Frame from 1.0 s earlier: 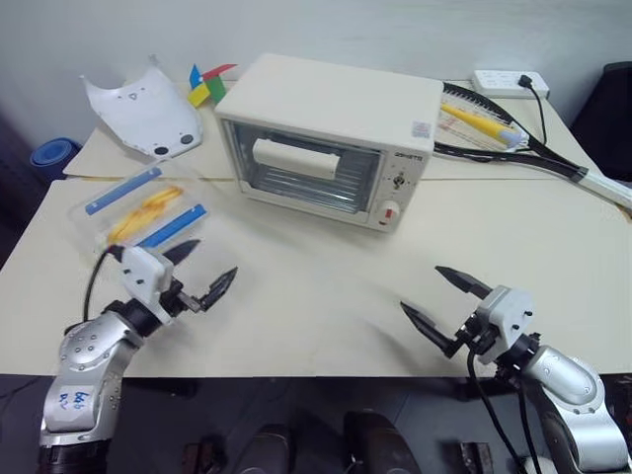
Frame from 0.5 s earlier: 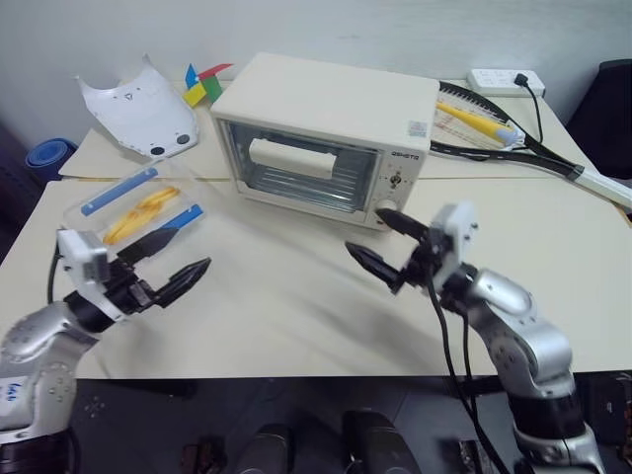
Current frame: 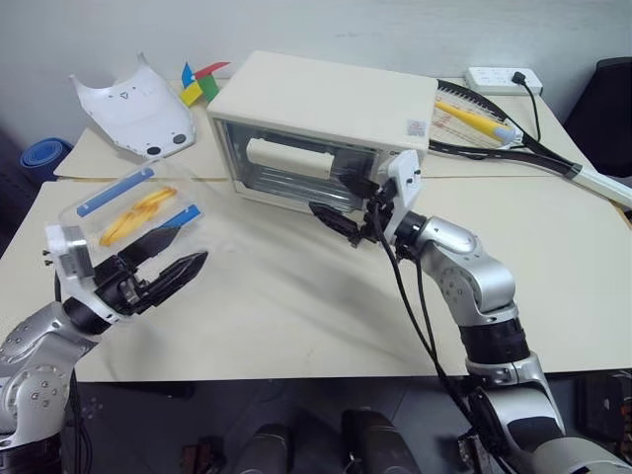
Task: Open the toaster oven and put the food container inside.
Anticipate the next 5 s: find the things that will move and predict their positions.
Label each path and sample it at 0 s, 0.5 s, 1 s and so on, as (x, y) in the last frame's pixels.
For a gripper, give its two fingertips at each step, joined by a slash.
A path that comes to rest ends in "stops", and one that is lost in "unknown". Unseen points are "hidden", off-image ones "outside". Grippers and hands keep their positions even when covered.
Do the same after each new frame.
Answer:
glass toaster oven door with white handle: (296, 168) (286, 179) (279, 206) (279, 229) (285, 241) (285, 244) (297, 242) (284, 243) (278, 243) (278, 243) (285, 244)
clear food container with blue clips: (137, 212) (129, 214) (131, 214) (133, 213) (140, 212) (139, 212) (154, 208) (141, 211) (122, 212) (104, 210) (239, 205)
left gripper: (181, 227)/(208, 252) (158, 207)/(186, 229) (178, 136)/(181, 142) (236, 180)/(238, 184) (247, 232)/(248, 236) (199, 248)/(213, 260) (47, 293)/(89, 282) (90, 236)/(101, 238) (97, 230)/(99, 235) (67, 237)/(70, 241) (189, 198)/(190, 203)
right gripper: (339, 177)/(309, 203) (312, 194)/(284, 234) (307, 232)/(284, 281) (324, 270)/(308, 318) (421, 284)/(395, 326) (425, 246)/(397, 292) (395, 240)/(369, 289) (389, 224)/(363, 275) (388, 220)/(360, 268) (385, 223)/(357, 268) (402, 248)/(375, 290)

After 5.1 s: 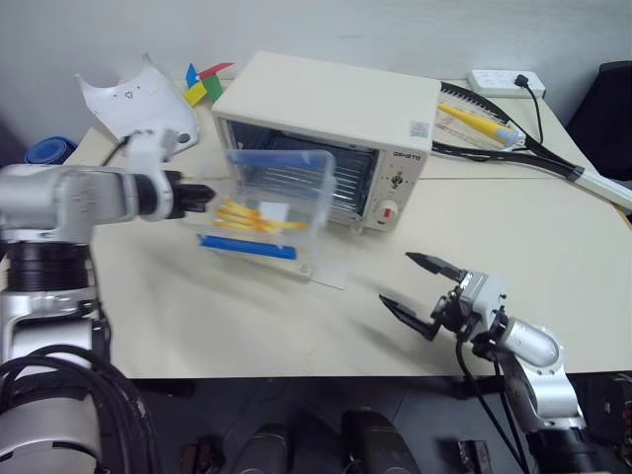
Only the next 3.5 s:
glass toaster oven door with white handle: (286, 244) (279, 243) (280, 243) (285, 243) (284, 242) (275, 240) (281, 241) (296, 166)
clear food container with blue clips: (266, 204) (284, 219) (289, 213) (298, 204) (303, 173) (293, 170) (299, 169) (301, 169)
left gripper: (213, 191)/(214, 196) (248, 185)/(248, 189) (241, 194)/(242, 198) (255, 221)/(256, 225) (262, 197)/(265, 203) (224, 211)/(235, 224) (170, 246)/(180, 288) (155, 241)/(181, 276)
right gripper: (405, 253)/(378, 294) (416, 273)/(386, 315) (376, 266)/(359, 294) (327, 255)/(323, 263) (336, 206)/(335, 210) (377, 244)/(376, 248) (345, 266)/(344, 270) (376, 180)/(374, 184)

